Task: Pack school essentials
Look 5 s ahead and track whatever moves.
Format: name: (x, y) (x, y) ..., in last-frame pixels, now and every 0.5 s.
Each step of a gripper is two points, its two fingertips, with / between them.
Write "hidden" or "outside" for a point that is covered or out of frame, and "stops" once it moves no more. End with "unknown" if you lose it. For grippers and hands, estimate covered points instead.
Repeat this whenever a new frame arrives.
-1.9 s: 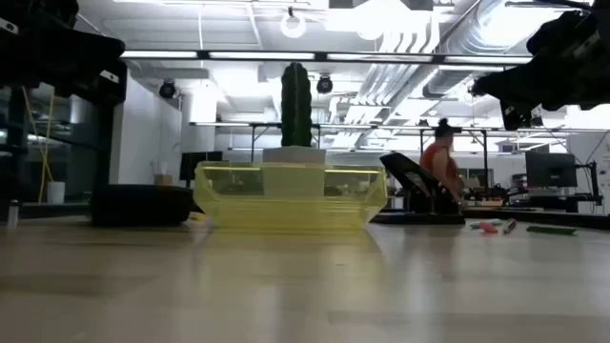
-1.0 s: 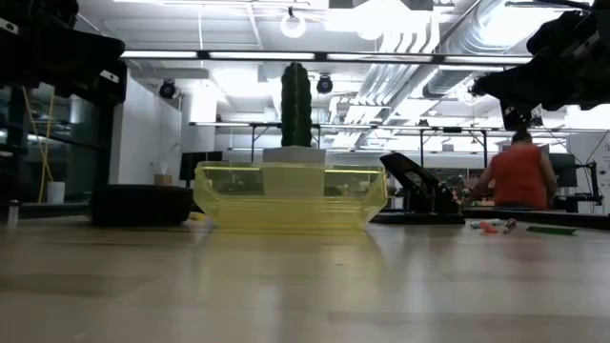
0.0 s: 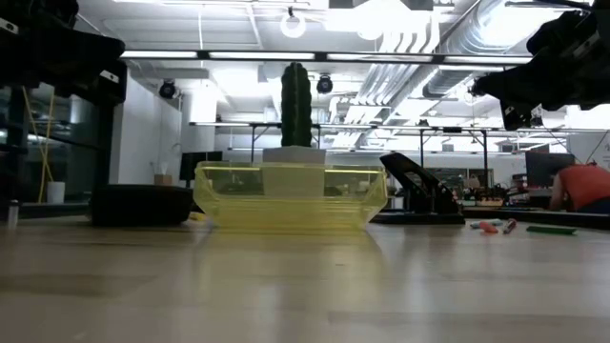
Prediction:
robot's left gripper: (120, 40)/(120, 40) (120, 40)/(120, 40) (120, 40)/(120, 40) (120, 40)/(120, 39) outside outside outside outside outside (176, 126)/(188, 122) (182, 179)/(203, 174)
robot's right gripper: (475, 89)/(475, 89) (475, 89)/(475, 89) (475, 89)/(475, 89) (475, 89)/(475, 89) (475, 89)/(475, 89) (475, 89)/(475, 89) (485, 14)/(485, 14) outside outside outside outside

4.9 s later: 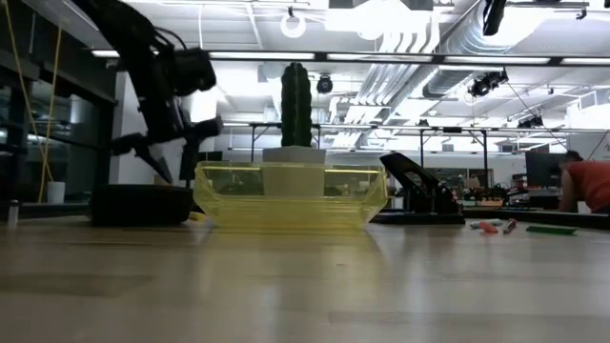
yellow pen: (194, 216) (194, 216) (181, 215) (188, 165) hidden hidden (270, 100) (264, 156) (262, 207) (261, 218) (261, 219)
black pouch: (141, 205) (141, 205) (126, 205) (116, 206) stops
robot's left gripper: (174, 174)/(196, 170) (173, 204)/(196, 201) (173, 210)/(176, 210) (191, 169)/(192, 169) (232, 25)/(232, 23) outside (276, 16)/(277, 14) (282, 159)/(283, 158) (277, 183)/(280, 179) (310, 99)/(314, 73) outside

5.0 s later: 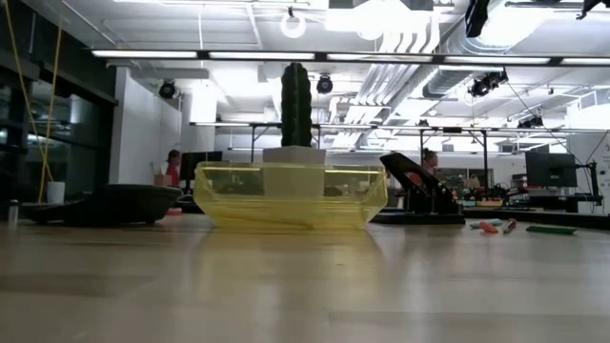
blue-handled scissors: hidden hidden hidden hidden hidden hidden hidden hidden hidden (484, 78) (352, 16)
robot's right gripper: outside outside outside (558, 11)/(568, 53) outside outside outside outside outside (430, 61)/(431, 66) outside

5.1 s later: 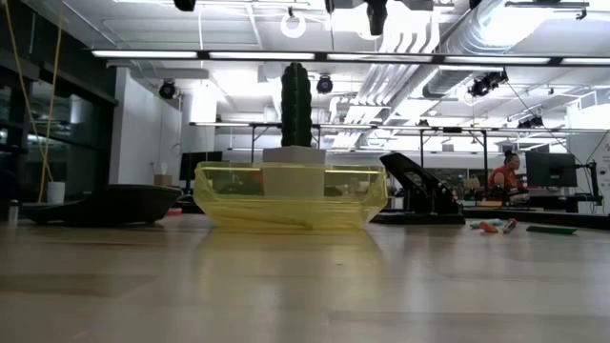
translucent yellow pencil box: (291, 197) (291, 197) (302, 206) (317, 212) (336, 213) (338, 213) (338, 213) (340, 214) (348, 214) (342, 213) (329, 213)
yellow pen: (261, 219) (261, 219) (271, 221) (285, 223) (304, 224) (306, 225) (306, 225) (308, 225) (317, 226) (310, 225) (297, 225)
blue-handled scissors: (330, 5) (325, 19) (314, 116) (313, 180) (325, 196) (324, 216) (324, 216) (326, 216) (334, 216) (327, 216) (319, 215)
robot's right gripper: outside outside (275, 109)/(276, 112) (278, 166)/(278, 167) (287, 171)/(284, 173) (308, 159)/(300, 163) (280, 189)/(281, 189) (277, 198)/(277, 198) (276, 203)/(276, 203) (277, 202)/(277, 202) (265, 187)/(265, 187)

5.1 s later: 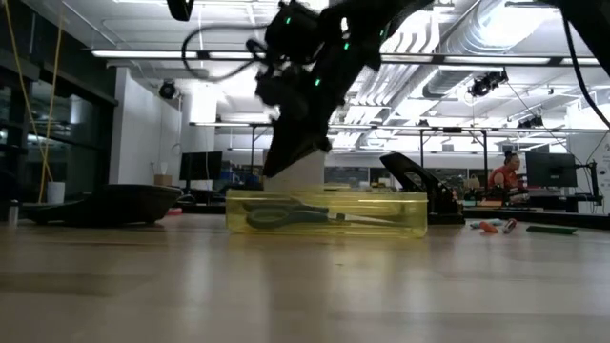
red-handled scissors: (164, 212) (164, 212) (164, 212) (164, 212) (164, 212) (164, 212) (164, 212) (166, 212) (172, 213) (186, 209) (200, 189)
robot's left gripper: outside outside outside outside (194, 94)/(207, 88) (156, 175)/(177, 177) (152, 193)/(172, 197) (167, 203)/(184, 207) (181, 209)/(195, 210) (200, 209)/(213, 210) (207, 179)/(221, 178)
robot's right gripper: (268, 174)/(268, 174) (338, 126)/(338, 126) outside outside outside outside outside outside outside stops

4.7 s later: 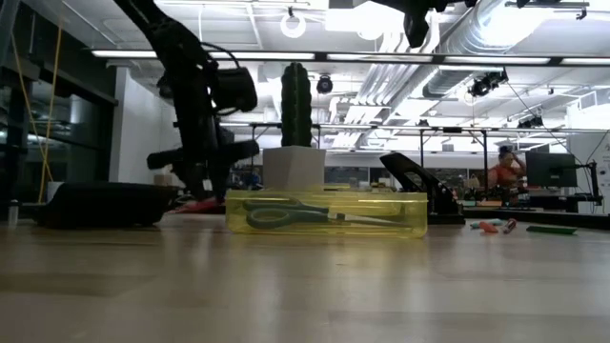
red-handled scissors: (192, 208) (205, 176) (218, 144) (244, 114) (317, 90) (335, 152) (348, 205) (345, 220) stops
robot's left gripper: (206, 194)/(220, 194) (211, 183)/(225, 181) (220, 171)/(231, 169) (259, 75)/(266, 64) (338, 66)/(343, 56) (355, 133)/(352, 133) (353, 140)/(348, 141) (311, 53)/(313, 37) outside outside outside
robot's right gripper: outside outside outside outside outside outside outside outside outside outside (408, 62)/(412, 72)

